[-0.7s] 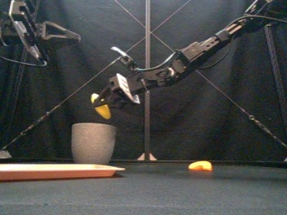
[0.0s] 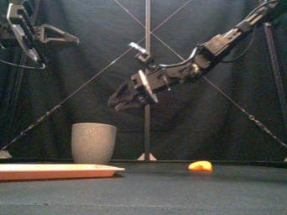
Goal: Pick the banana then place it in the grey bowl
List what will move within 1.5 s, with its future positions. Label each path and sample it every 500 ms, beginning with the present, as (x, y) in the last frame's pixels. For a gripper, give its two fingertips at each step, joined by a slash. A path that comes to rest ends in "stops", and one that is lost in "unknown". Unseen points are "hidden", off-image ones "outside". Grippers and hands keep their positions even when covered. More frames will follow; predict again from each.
left gripper: (78, 40)/(78, 44) (77, 44)/(77, 48) (76, 50)/(75, 53) (75, 52)/(74, 55)
right gripper: (108, 105)/(116, 110) (154, 55)/(156, 67) (158, 55)/(160, 68) (158, 54)/(160, 67)

